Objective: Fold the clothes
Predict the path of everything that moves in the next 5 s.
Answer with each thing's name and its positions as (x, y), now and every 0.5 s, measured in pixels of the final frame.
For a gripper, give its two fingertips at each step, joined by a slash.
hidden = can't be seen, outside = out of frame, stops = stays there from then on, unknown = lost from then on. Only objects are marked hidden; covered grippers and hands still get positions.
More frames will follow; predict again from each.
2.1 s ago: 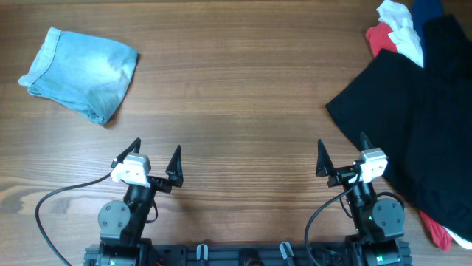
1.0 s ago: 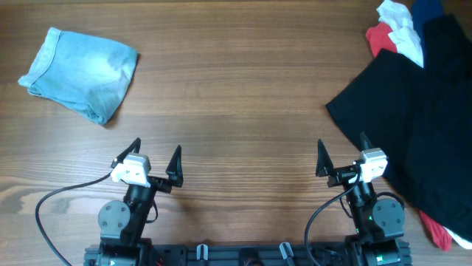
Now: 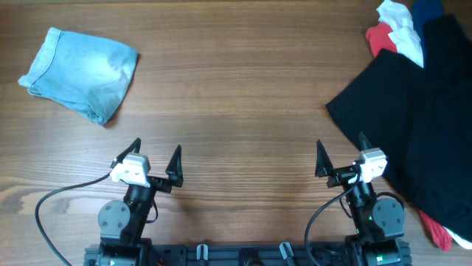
black shorts: (426, 122) (426, 122) (426, 122) (426, 122) (426, 122) (426, 122) (420, 114) (392, 102) (374, 99) stops
robot's left gripper: (141, 139)/(178, 146) (147, 143)/(180, 146) (142, 119)/(178, 117) (142, 116)/(178, 109) (142, 113)/(178, 106) (144, 112)/(180, 105) stops
robot's right gripper: (319, 141)/(358, 133) (312, 145)/(346, 139) (321, 121)/(359, 119) (314, 96)/(354, 91) (319, 111)/(353, 113) (336, 113)/(337, 113) (342, 77)/(342, 77) (261, 26)/(263, 26) (281, 78)/(322, 75) (296, 134)/(333, 129) (297, 158)/(332, 154)

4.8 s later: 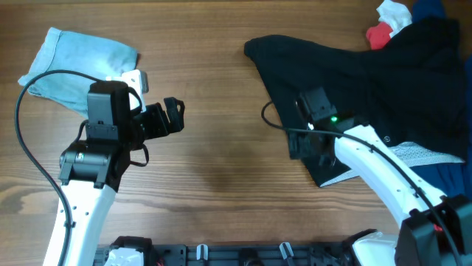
black shorts: (373, 98) (373, 98) (373, 98) (337, 92) (298, 105) (290, 109) (290, 109) (281, 110) (238, 110) (228, 110) (228, 110)
robot's left gripper: (146, 112)/(182, 105) (146, 112)/(182, 105) (146, 112)/(182, 105) (146, 112)/(182, 105) (146, 112)/(182, 105) (156, 134)/(189, 125) (175, 140)/(204, 130) (185, 143)/(185, 143) (116, 94)/(145, 75) (178, 129)/(211, 118) (205, 164)/(238, 159)
robot's right gripper: (297, 149)/(333, 145) (299, 163)/(330, 160) (311, 164)/(311, 164) (244, 120)/(244, 120) (196, 130)/(227, 112) (255, 110)/(295, 102) (266, 109)/(307, 105) (272, 112)/(313, 110) (291, 106)/(332, 111) (328, 98)/(363, 114) (332, 110)/(363, 125)

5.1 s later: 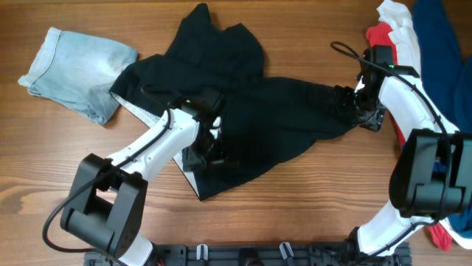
black shorts: (228, 110) (228, 110) (239, 118) (248, 125) (250, 126) (250, 126) (251, 126) (253, 126) (254, 126) (252, 130) (250, 133)
robot's left gripper: (203, 171)/(237, 166) (196, 183)/(231, 176) (184, 203)/(219, 197) (179, 206)/(214, 201) (195, 205)/(209, 202) (202, 204)/(202, 204) (195, 185)/(209, 182) (207, 121)/(230, 114) (202, 119)/(223, 107) (198, 129)/(219, 116) (191, 139)/(214, 126)
robot's right gripper: (328, 110)/(359, 124) (336, 122)/(337, 123) (367, 154)/(367, 154) (382, 152)/(383, 152) (384, 152)/(384, 152) (382, 150)/(383, 151) (369, 145)/(397, 160) (332, 77)/(352, 84) (307, 58)/(323, 64) (286, 72)/(304, 73) (273, 68)/(289, 69)

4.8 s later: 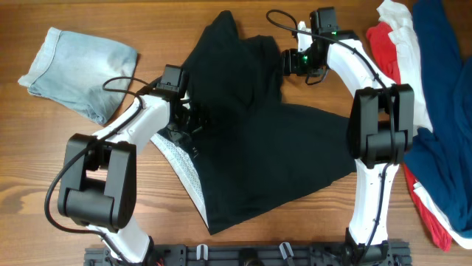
black shorts: (251, 133) (250, 133) (253, 133) (253, 132) (254, 131) (258, 131) (261, 126) (261, 122) (267, 124) stops
robot's left gripper: (192, 138)/(214, 125) (191, 139)/(214, 126) (191, 139)/(214, 126) (190, 139)/(214, 126) (190, 139)/(214, 126) (190, 138)/(214, 124) (193, 111)/(215, 101) (164, 89)/(184, 79) (164, 115)/(190, 102) (173, 124)/(198, 112) (178, 126)/(205, 116)
robot's right gripper: (278, 70)/(296, 70) (267, 68)/(272, 69) (308, 66)/(308, 66) (321, 42)/(347, 50) (306, 55)/(326, 64) (318, 61)/(318, 62) (343, 72)/(343, 73) (349, 78)/(350, 79) (372, 86)/(376, 90) (379, 70)/(385, 73) (377, 74)/(383, 77)

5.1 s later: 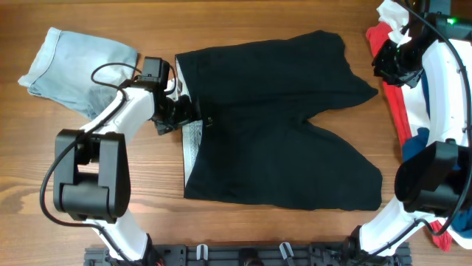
black shorts: (268, 124) (262, 124) (235, 123) (223, 123) stops
robot's left gripper: (180, 126)/(206, 116) (199, 123)/(199, 123) (152, 113)/(155, 111) (143, 125)/(162, 110) (144, 119)/(170, 104) (133, 132)/(166, 118) (133, 160)/(166, 142) (141, 191)/(172, 168) (150, 201)/(176, 179) (150, 196)/(169, 175) (144, 192)/(156, 173)
robot's right gripper: (377, 74)/(383, 78) (377, 75)/(382, 79) (376, 76)/(382, 79) (376, 76)/(382, 79) (375, 82)/(381, 85) (339, 76)/(346, 78) (325, 126)/(334, 128) (293, 182)/(315, 193) (285, 205)/(302, 219) stops

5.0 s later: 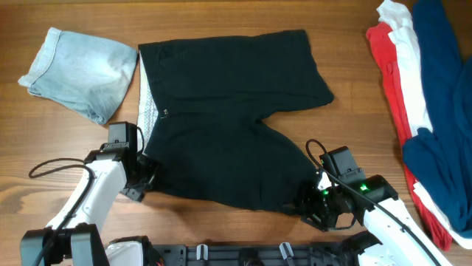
black shorts: (223, 123) (223, 123) (223, 123) (223, 123) (223, 123) (226, 112) (229, 111) (237, 119) (241, 123) (237, 121) (234, 120)
robot's left gripper: (144, 192)/(156, 173) (144, 183)/(146, 180) (146, 184)/(146, 183) (147, 184)/(147, 183) (147, 184)/(147, 183) (140, 163)/(140, 163) (134, 161)/(134, 161) (128, 156)/(129, 156) (130, 135)/(130, 135) (139, 123)/(139, 122) (131, 114)/(137, 109)
robot's right gripper: (284, 204)/(301, 218) (286, 207)/(303, 222) (287, 206)/(302, 224) (292, 207)/(306, 225) (295, 212)/(296, 212) (309, 187)/(309, 187) (337, 170)/(337, 170) (361, 151)/(362, 151) (327, 95)/(327, 96) (312, 72)/(313, 72) (307, 71)/(317, 74)

